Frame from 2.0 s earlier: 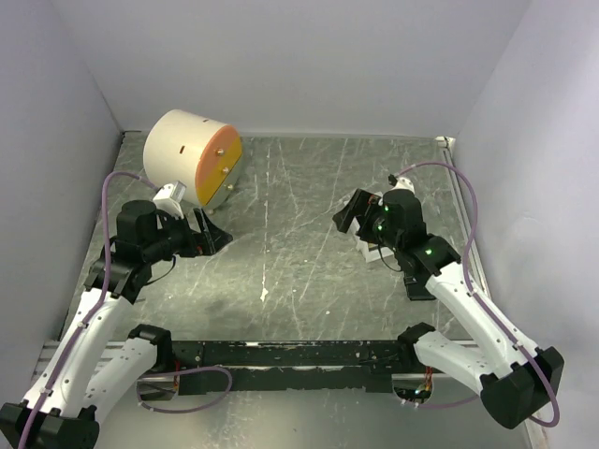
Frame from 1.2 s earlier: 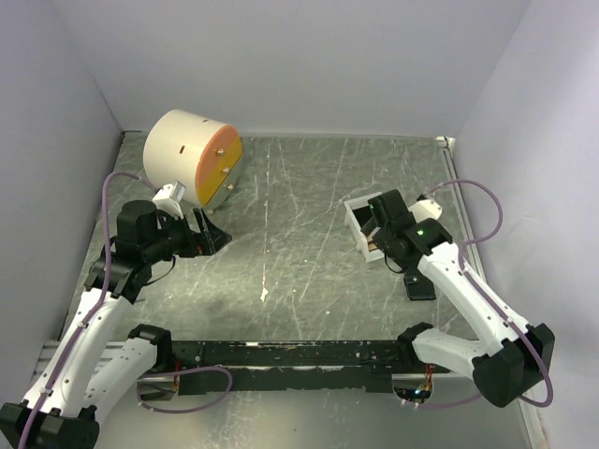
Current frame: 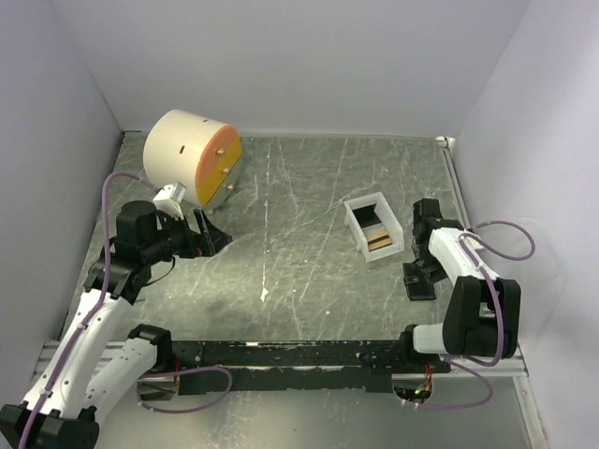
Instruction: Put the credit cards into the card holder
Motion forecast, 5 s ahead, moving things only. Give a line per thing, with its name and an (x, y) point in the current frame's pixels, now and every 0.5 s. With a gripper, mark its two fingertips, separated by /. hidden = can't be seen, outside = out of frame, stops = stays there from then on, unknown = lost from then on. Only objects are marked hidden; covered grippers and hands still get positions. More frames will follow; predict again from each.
black card holder: (418, 282) (415, 283) (404, 286) (377, 289) (344, 288) (325, 283) (325, 283) (325, 283) (324, 283) (324, 276) (321, 275)
robot's left gripper: (207, 238)/(230, 237) (215, 243)/(236, 243) (221, 246)/(241, 247) (222, 246)/(242, 247) (231, 259)/(248, 258) (237, 271)/(254, 269) (263, 281)/(272, 280) (307, 280)/(307, 280) (308, 287)/(308, 287) (313, 292)/(313, 292) (298, 279)/(308, 278)
robot's right gripper: (426, 262)/(435, 282) (416, 272)/(425, 288) (403, 280)/(411, 293) (375, 283)/(384, 294) (336, 285)/(345, 293) (314, 266)/(327, 272) (336, 270)/(348, 274) (338, 277)/(349, 282) (328, 278)/(338, 285) (326, 272)/(330, 274) (329, 274)/(330, 275)

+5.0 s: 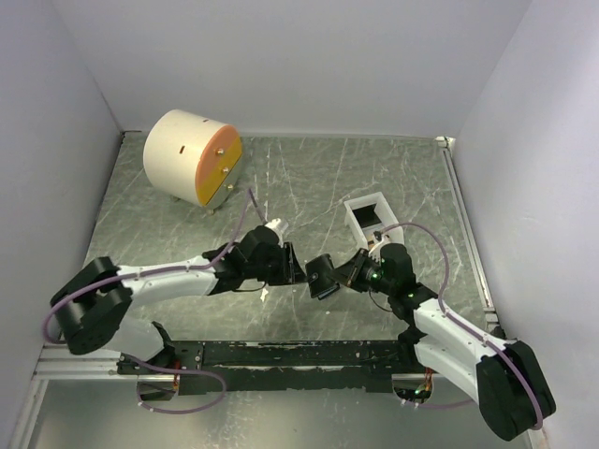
black card holder: (322, 276) (314, 268) (310, 270) (308, 272) (305, 273) (292, 289) (289, 294) (291, 291) (292, 289) (287, 284) (283, 283)
robot's left gripper: (298, 280)/(307, 279) (299, 275)/(312, 274) (295, 273)/(305, 272) (297, 274)/(302, 273) (293, 273)/(294, 273) (276, 283)/(276, 283) (271, 287)/(271, 287) (274, 282)/(274, 282) (274, 281)/(275, 281) (266, 282)/(266, 282) (256, 288)/(257, 288)
robot's right gripper: (329, 274)/(330, 275) (317, 265)/(319, 266) (314, 268)/(316, 268) (311, 270)/(313, 270) (311, 271)/(313, 271) (307, 279)/(315, 280) (297, 277)/(312, 276) (281, 297)/(298, 294) (280, 297)/(294, 295) (291, 291)/(302, 289) (303, 281)/(306, 281)

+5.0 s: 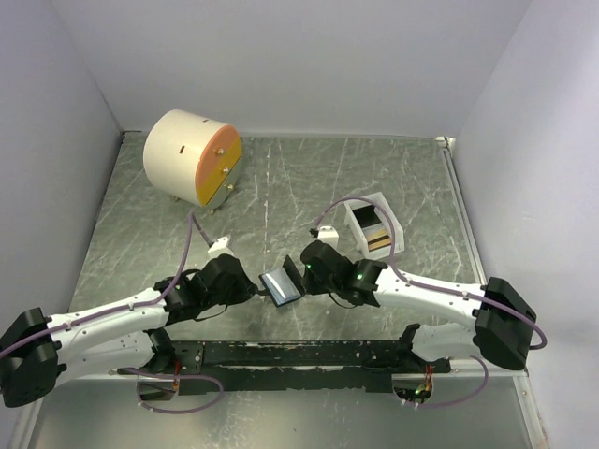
black card holder: (283, 283) (280, 285) (272, 291) (275, 289) (276, 288) (275, 290) (274, 290) (278, 288) stops
robot's left gripper: (256, 288)/(256, 288) (249, 290)/(249, 290) (252, 289)/(252, 289) (257, 285)/(258, 285) (258, 283)/(258, 283) (254, 287)/(254, 287) (254, 287)/(254, 287) (249, 286)/(249, 286) (239, 284)/(241, 283) (248, 283)/(263, 278) (257, 280)/(274, 274)
robot's right gripper: (303, 281)/(306, 281) (307, 282)/(320, 281) (281, 284)/(296, 281) (267, 294)/(281, 289) (268, 295)/(283, 289) (272, 291)/(286, 286) (270, 297)/(287, 291) (284, 289)/(291, 287) (292, 291)/(296, 291) stops

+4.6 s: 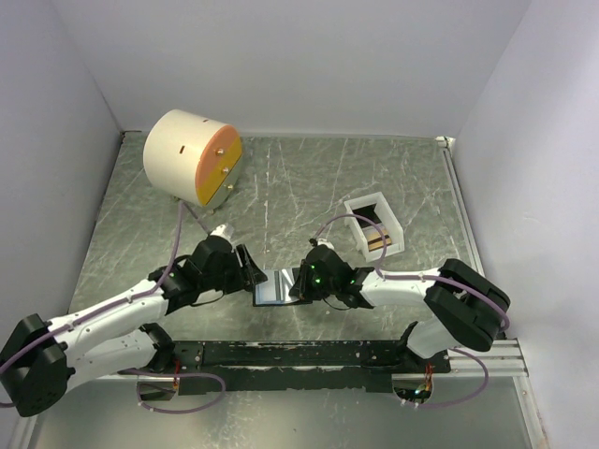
robot's left gripper: (251, 282)/(266, 277) (259, 279)/(276, 273) (257, 283)/(275, 276) (256, 286)/(275, 279) (261, 285)/(279, 279) (269, 281)/(285, 275) (276, 282)/(290, 275) (279, 281)/(293, 274) (287, 278)/(302, 272) (299, 275)/(313, 271) (296, 265)/(312, 263)
robot's right gripper: (290, 292)/(293, 293) (290, 292)/(293, 293) (291, 293)/(294, 293) (291, 293)/(294, 293) (290, 294)/(293, 294) (290, 294)/(293, 294) (288, 293)/(294, 294) (293, 290)/(303, 290) (312, 270)/(324, 271) (345, 218)/(359, 222) (363, 207)/(374, 217)

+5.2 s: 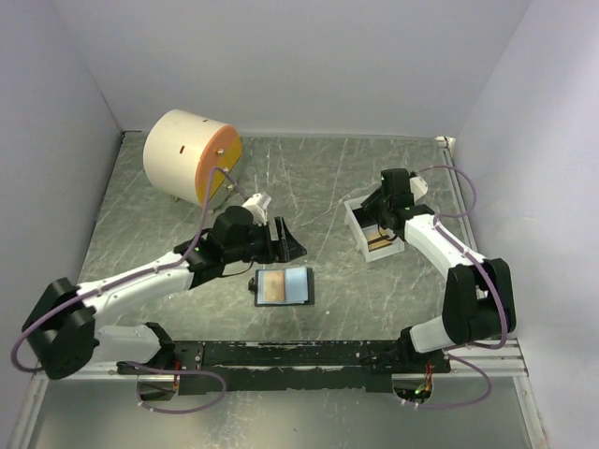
robot's left gripper: (285, 253)/(306, 252) (248, 257)/(274, 258) (244, 265)/(270, 266) (243, 270)/(269, 270) (243, 268)/(268, 268) (249, 258)/(274, 255) (250, 258)/(274, 255) (251, 263)/(275, 260) (253, 265)/(276, 261) (266, 255)/(288, 253) (268, 258)/(289, 256)
robot's right gripper: (366, 204)/(375, 215) (361, 201)/(371, 215) (358, 197)/(370, 215) (360, 196)/(364, 204) (363, 201)/(376, 221) (365, 217)/(379, 236) (364, 220)/(376, 239) (362, 220)/(370, 232) (361, 215)/(369, 227) (357, 226)/(366, 238) (349, 202)/(362, 214)

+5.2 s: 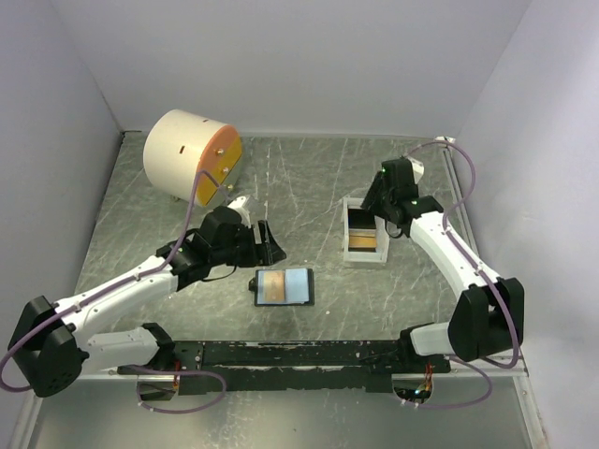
white tray with cards: (365, 231) (365, 231) (361, 231) (355, 232) (351, 232) stops
robot's left gripper: (264, 256)/(285, 255) (256, 262)/(278, 261) (257, 263)/(278, 262) (259, 260)/(280, 259) (243, 249)/(265, 250) (222, 248)/(247, 249) (219, 248)/(245, 249) stops
robot's right gripper: (367, 203)/(385, 212) (373, 236)/(392, 243) (365, 249)/(376, 255) (345, 244)/(358, 252) (342, 222)/(360, 216) (338, 233)/(354, 214) (340, 243)/(355, 220) (344, 237)/(357, 216) (351, 224)/(361, 209) (352, 219)/(364, 201) (351, 220)/(364, 200)

